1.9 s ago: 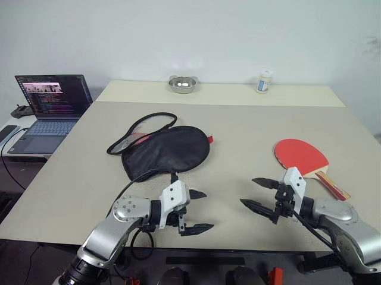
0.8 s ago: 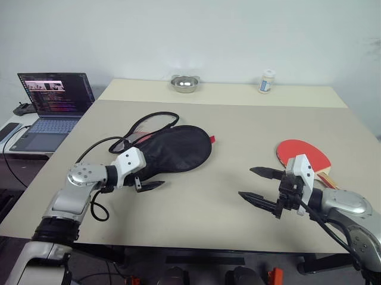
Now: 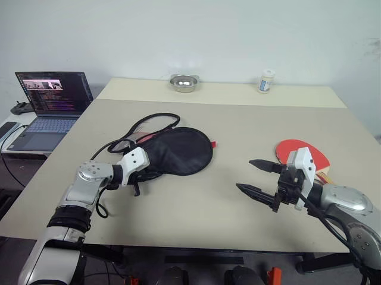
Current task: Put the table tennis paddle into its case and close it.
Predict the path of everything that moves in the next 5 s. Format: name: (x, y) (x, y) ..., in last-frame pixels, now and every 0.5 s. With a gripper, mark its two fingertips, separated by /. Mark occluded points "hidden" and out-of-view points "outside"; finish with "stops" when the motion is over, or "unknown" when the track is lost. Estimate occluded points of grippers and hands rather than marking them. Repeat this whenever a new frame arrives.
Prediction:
red and black paddle case: (163, 147) (194, 147) (206, 147) (210, 149) (209, 149) (209, 149) (209, 149) (212, 147) (225, 159) (228, 161) (229, 163)
left gripper: (163, 173)/(162, 170) (201, 172)/(199, 169) (226, 172)/(225, 169) (236, 175)/(228, 160) (213, 179)/(208, 160) (190, 183)/(187, 159) (188, 175)/(185, 153) (192, 173)/(189, 151) (199, 175)/(196, 153) (200, 176)/(198, 154) (201, 178)/(199, 155)
right gripper: (236, 184)/(248, 162) (251, 178)/(266, 157) (266, 185)/(278, 163) (264, 186)/(277, 167) (246, 183)/(260, 172) (227, 180)/(244, 176) (213, 174)/(219, 173) (231, 170)/(233, 168) (255, 179)/(256, 176) (263, 176)/(264, 174) (266, 170)/(278, 165)

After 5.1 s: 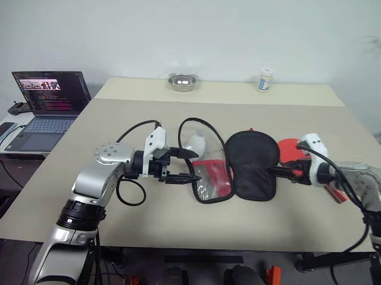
red and black paddle case: (229, 163) (227, 163) (227, 163) (227, 163) (227, 163) (228, 163) (228, 164) (227, 164) (227, 164) (234, 164) (244, 165)
red table tennis paddle: (306, 164) (306, 164) (306, 164) (309, 162) (322, 150) (303, 139) (264, 152) (252, 158) stops
left gripper: (202, 178)/(199, 156) (205, 179)/(203, 157) (208, 178)/(206, 156) (206, 177)/(205, 155) (205, 177)/(203, 155) (205, 177)/(204, 155) (206, 176)/(205, 154) (207, 176)/(204, 154) (197, 174)/(192, 155) (210, 171)/(205, 156) (238, 162)/(235, 153)
right gripper: (266, 169)/(281, 163) (314, 170)/(335, 162) (307, 176)/(326, 172) (308, 178)/(325, 172) (324, 167)/(332, 164) (304, 158)/(311, 157) (264, 171)/(271, 168) (251, 175)/(260, 172) (239, 177)/(257, 166) (248, 179)/(266, 162) (268, 175)/(285, 156)

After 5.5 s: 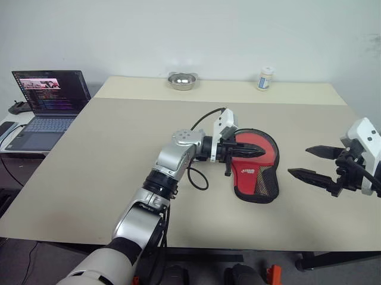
red and black paddle case: (254, 165) (255, 166) (254, 165) (251, 165) (230, 166) (209, 174) (216, 185) (223, 196) (222, 198) stops
red table tennis paddle: (253, 159) (255, 159) (254, 159) (250, 158) (228, 160) (208, 168) (214, 177) (220, 186) stops
grey and white plush zipper charm: hidden (199, 147) (198, 146) (196, 147) (181, 149) (167, 152) (169, 154) stops
left gripper: (266, 153)/(265, 151) (215, 169)/(215, 166) (204, 160)/(204, 158) (202, 157)/(201, 155) (193, 165)/(192, 162) (190, 173)/(190, 170) (191, 177)/(190, 175) (191, 181)/(190, 179) (190, 181)/(190, 179) (187, 178)/(186, 175) (179, 157)/(168, 136)
right gripper: (288, 170)/(305, 150) (275, 163)/(295, 156) (265, 174)/(285, 170) (259, 173)/(265, 171) (237, 175)/(239, 173) (216, 184)/(218, 181) (225, 194)/(226, 192) (233, 205)/(235, 203) (242, 194)/(252, 181) (224, 184)/(238, 166) (206, 180)/(218, 163)

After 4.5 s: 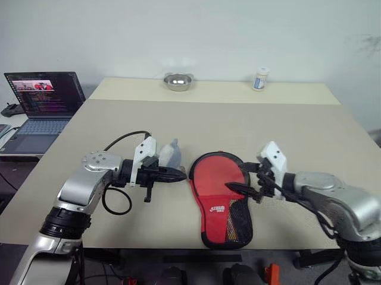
grey and white plush zipper charm: (170, 156) (170, 156) (170, 156) (172, 156) (173, 155) (180, 150) (200, 134) (241, 132) (262, 138) (265, 150) (254, 144)
left gripper: (187, 178)/(186, 175) (179, 157)/(168, 136) (173, 156)/(161, 137) (177, 158)/(166, 140) (182, 159)/(172, 144) (189, 155)/(181, 142) (205, 139)/(198, 129) (245, 137)/(238, 126) (265, 144)/(262, 132) (265, 162)/(268, 139) (265, 160)/(258, 134)
right gripper: (224, 184)/(238, 166) (206, 180)/(218, 163) (202, 179)/(215, 163) (202, 185)/(216, 168) (200, 186)/(215, 169) (200, 187)/(215, 170) (202, 189)/(216, 172) (205, 193)/(219, 175) stops

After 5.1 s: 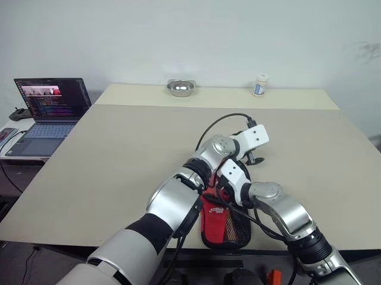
red and black paddle case: (223, 201) (224, 201) (225, 200) (226, 200) (225, 200) (227, 201) (231, 203) (232, 205) (233, 206) stops
red table tennis paddle: (221, 191) (222, 191) (223, 191) (224, 191) (223, 191) (225, 192) (229, 194) (231, 196) (231, 198) stops
grey and white plush zipper charm: (251, 142) (252, 142) (251, 142) (250, 142) (248, 142) (255, 147) (281, 173) (286, 218) (282, 254) (273, 271) (258, 278)
left gripper: (265, 159)/(256, 133) (253, 161)/(243, 137) (243, 171)/(234, 148) (233, 181)/(225, 159) (234, 182)/(226, 160) (238, 183)/(229, 161) (241, 185)/(233, 164) (243, 187)/(234, 166) (243, 189)/(235, 168) (243, 191)/(236, 169) (240, 190)/(233, 168)
right gripper: (202, 195)/(216, 176) (214, 175)/(229, 158) (228, 151)/(245, 136) (243, 127)/(261, 113) (240, 139)/(253, 131) (251, 143)/(258, 138) (276, 170)/(283, 164) (281, 217)/(290, 207) (280, 259)/(288, 247) (282, 276)/(284, 255) (280, 249)/(280, 222)

